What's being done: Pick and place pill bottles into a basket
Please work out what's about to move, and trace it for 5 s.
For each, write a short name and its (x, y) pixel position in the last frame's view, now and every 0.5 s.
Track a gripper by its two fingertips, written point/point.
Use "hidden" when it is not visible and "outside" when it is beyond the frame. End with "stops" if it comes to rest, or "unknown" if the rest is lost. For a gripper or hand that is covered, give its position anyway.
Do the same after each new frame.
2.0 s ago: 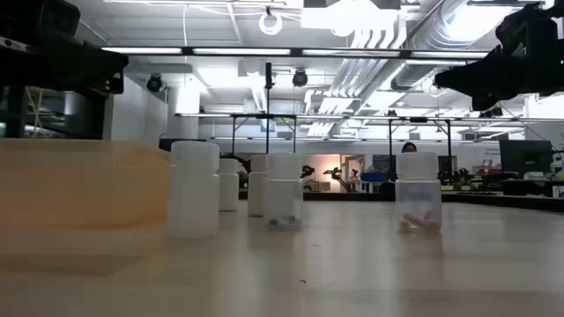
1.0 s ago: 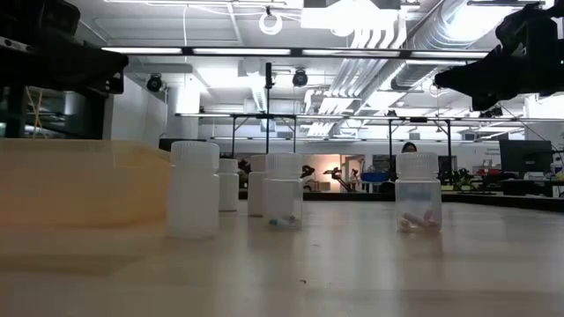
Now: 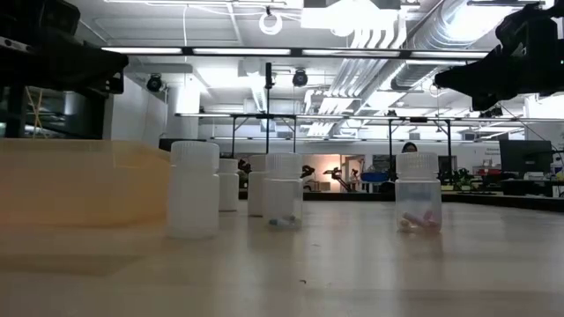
clear bottle with pink pills: (418, 193) (418, 193) (418, 193) (418, 193) (418, 193) (418, 193) (418, 193) (418, 193) (418, 193) (384, 169) (308, 110)
robot's left gripper: (128, 60)/(120, 57) (128, 60)/(120, 57) (128, 60)/(120, 56) (135, 65)/(129, 62) (137, 60)/(131, 57) (144, 67)/(139, 64) (144, 67)/(139, 64) (144, 68)/(139, 65) (144, 68)/(139, 65) (144, 69)/(140, 66) (144, 62)/(139, 59)
robot's right gripper: (434, 80)/(434, 81) (434, 80)/(434, 81) (434, 80)/(434, 80) (436, 70)/(433, 74) (425, 35)/(409, 55) (397, 20)/(369, 43) (417, 65)/(374, 89) (425, 144)/(381, 154) (423, 170)/(384, 174) (413, 164)/(392, 168) (302, 30)/(294, 37)

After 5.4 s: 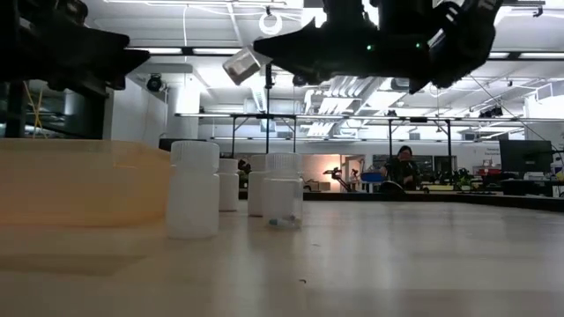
clear bottle with pink pills: (247, 63) (224, 41) (211, 55) (212, 62) (213, 68) (210, 65) (187, 96) hidden hidden hidden hidden
robot's left gripper: (150, 57)/(129, 40) (169, 52)/(153, 34) (203, 62)/(188, 44) (220, 80)/(209, 63) (223, 82)/(214, 66) (220, 75)/(214, 65) (193, 102)/(191, 93) (144, 147)/(151, 140) (115, 173)/(133, 167) (98, 189)/(121, 187) (96, 191)/(124, 190)
robot's right gripper: (255, 45)/(256, 50) (233, 25)/(235, 31) (218, 37)/(221, 44) (218, 44)/(221, 51) (219, 50)/(221, 55) (220, 49)/(223, 57) (231, 70)/(234, 77) (233, 79)/(236, 85) (234, 81)/(237, 86) (237, 89)/(239, 94) (237, 90)/(240, 95)

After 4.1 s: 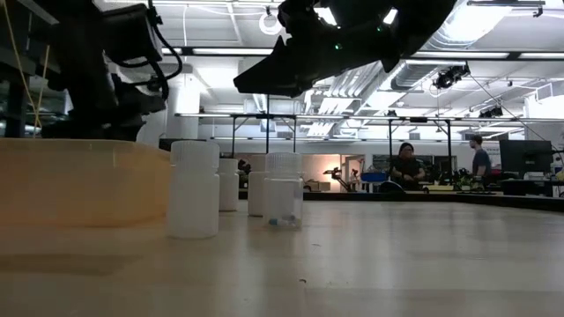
yellowish pill bottle: hidden hidden hidden hidden hidden hidden hidden hidden hidden (229, 118) (186, 124)
robot's left gripper: (113, 176)/(133, 172) (96, 191)/(120, 190) (96, 191)/(125, 190) (144, 144)/(166, 139) (145, 141)/(165, 138) (144, 140)/(164, 138) (144, 140)/(164, 138) (144, 140)/(164, 138) (144, 140)/(164, 138) (137, 141)/(156, 141) (117, 141)/(136, 143)
robot's right gripper: (234, 83)/(237, 88) (237, 90)/(240, 95) (237, 90)/(240, 95) (248, 113)/(250, 114) (272, 145)/(271, 146) (271, 160)/(269, 159) (273, 176)/(272, 173) (275, 178)/(274, 176) (270, 172)/(270, 171) (228, 104)/(229, 106) (185, 113)/(187, 114)

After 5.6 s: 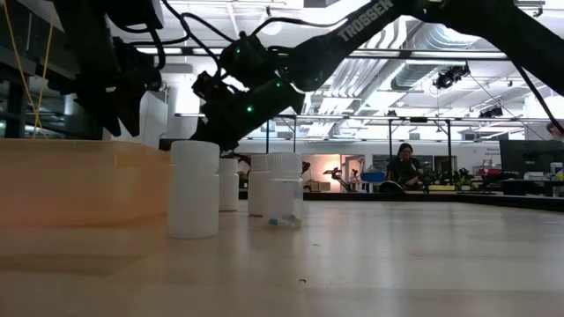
white pill bottle: (225, 185) (225, 185) (225, 185) (225, 185) (225, 185) (225, 185) (225, 185) (223, 182) (203, 135) (169, 129) (155, 152)
robot's right gripper: (171, 158)/(173, 159) (172, 160)/(175, 161) (172, 161)/(175, 161) (170, 120)/(175, 123) (217, 127)/(211, 135) (221, 154)/(217, 156) (221, 164)/(217, 165) (221, 162)/(219, 163) (201, 113)/(199, 117) (163, 103)/(160, 106) (155, 138)/(154, 139)

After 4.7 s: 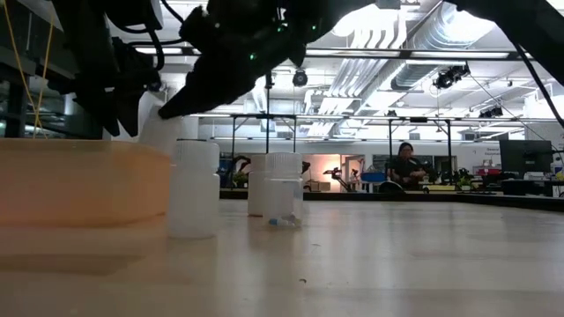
white pill bottle: (159, 134) (153, 161) hidden hidden hidden hidden hidden hidden hidden hidden hidden
white pill bottle: (264, 186) (264, 186) (264, 186) (264, 186) (264, 186) (263, 186) (253, 165) (200, 128) (133, 93) (126, 87) hidden
robot's right gripper: (159, 115)/(158, 117) (155, 140)/(154, 141) (156, 126)/(155, 128) (243, 127)/(233, 135) (266, 143)/(255, 149) (271, 168)/(259, 170) (263, 168)/(253, 167) (193, 89)/(187, 91) (143, 74)/(142, 75) (136, 69)/(134, 68) (149, 118)/(143, 116)

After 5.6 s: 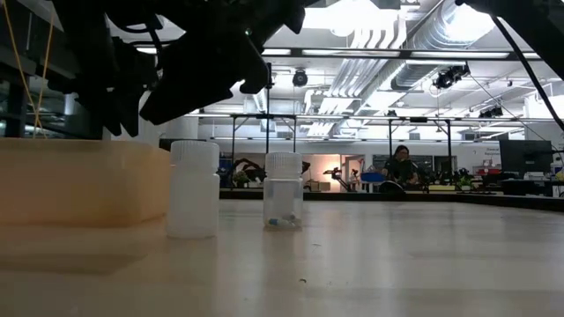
clear bottle with blue pills: (284, 191) (284, 191) (284, 191) (284, 191) (284, 191) (284, 191) (283, 191) (277, 139) (263, 93) (237, 73) (221, 62)
robot's left gripper: (118, 133)/(136, 134) (118, 133)/(136, 134) (118, 133)/(136, 134) (118, 133)/(136, 135) (118, 133)/(136, 135) (119, 133)/(136, 134) (119, 133)/(136, 134) (160, 120)/(172, 119) (223, 75)/(218, 68) (224, 77)/(219, 72) (223, 78)/(219, 74)
robot's right gripper: (152, 119)/(143, 115) (190, 79)/(179, 83) (262, 82)/(246, 97) (290, 144)/(275, 152) (290, 119)/(267, 132) (296, 173)/(264, 176) (283, 171)/(265, 173) (277, 135)/(265, 136) (255, 75)/(250, 77) (233, 60)/(230, 61) (220, 43)/(217, 44)

